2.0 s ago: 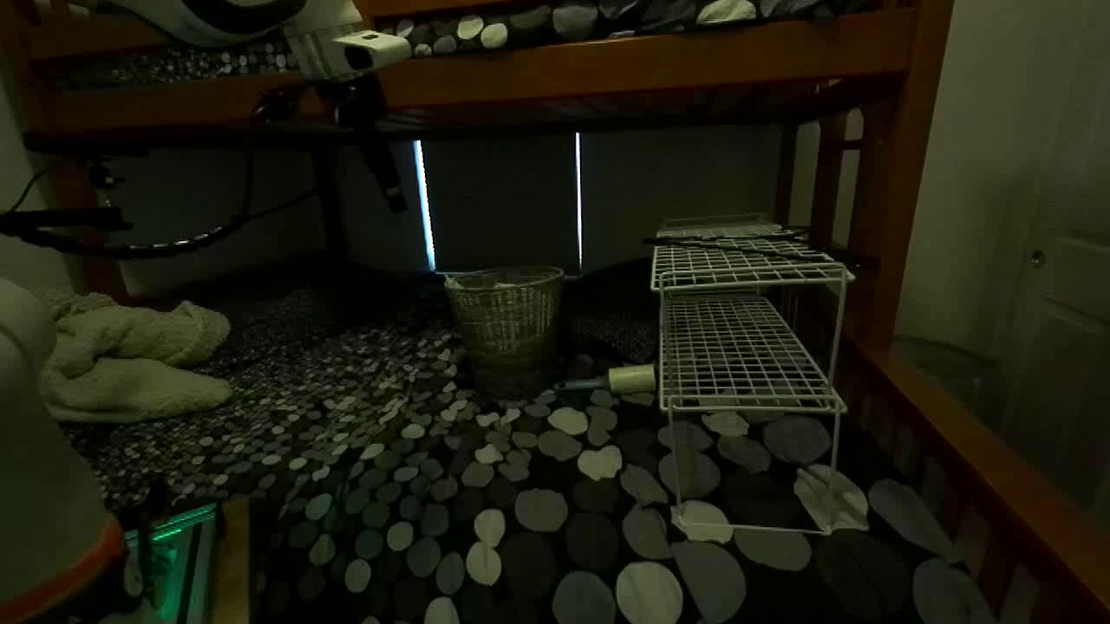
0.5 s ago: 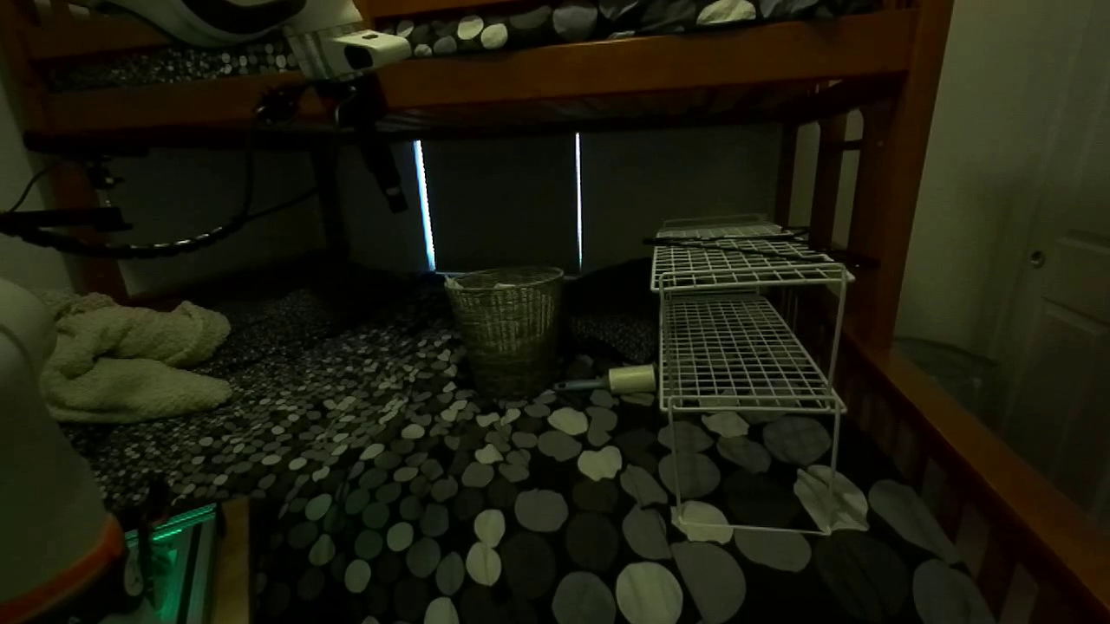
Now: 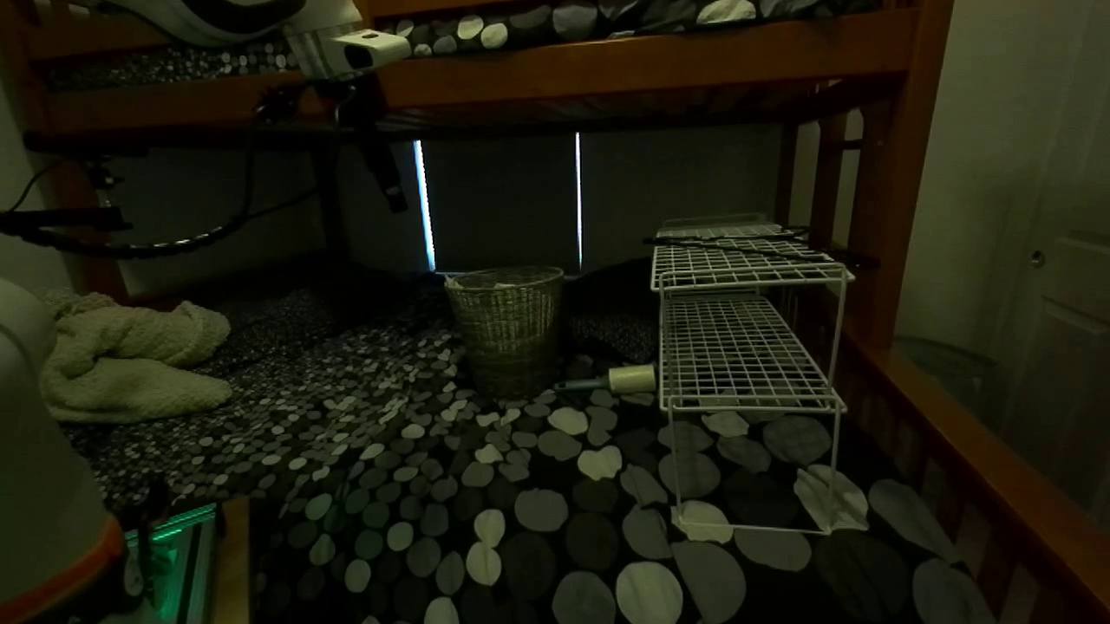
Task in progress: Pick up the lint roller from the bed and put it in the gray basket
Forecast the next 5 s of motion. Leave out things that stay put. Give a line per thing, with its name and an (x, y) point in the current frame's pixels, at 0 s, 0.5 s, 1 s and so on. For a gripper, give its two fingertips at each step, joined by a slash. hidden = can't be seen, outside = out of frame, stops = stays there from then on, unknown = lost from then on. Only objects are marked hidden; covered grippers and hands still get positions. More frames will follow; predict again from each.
gripper: (403, 210)/(393, 194) (428, 220)/(425, 198) (475, 264)/(477, 236) (500, 289)/(503, 264) (501, 288)/(504, 262) (547, 313)/(549, 286) (583, 336)/(580, 311) (590, 338)/(589, 313) (619, 367)/(621, 342) (616, 369)/(618, 345) (623, 389)/(629, 366)

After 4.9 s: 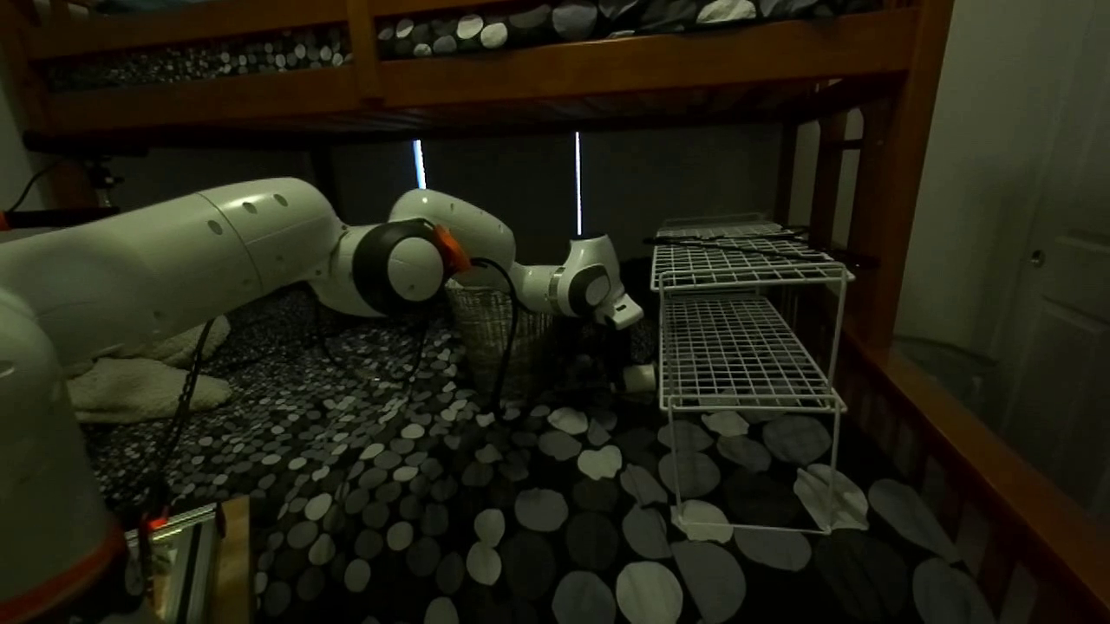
lint roller with blue handle: (612, 380) (612, 380) (613, 381) (614, 383) (627, 353) (625, 333) (594, 321) (588, 279) (559, 236) (536, 249) (520, 282)
gripper: (623, 387)/(628, 365) (620, 383)/(625, 366) (620, 385)/(626, 363) (619, 395)/(623, 373) (634, 373)/(633, 357) (649, 337)/(638, 322) (601, 332)/(587, 318) (602, 286)/(583, 273) (582, 246)/(566, 226) (536, 233)/(529, 208) (522, 246)/(517, 221)

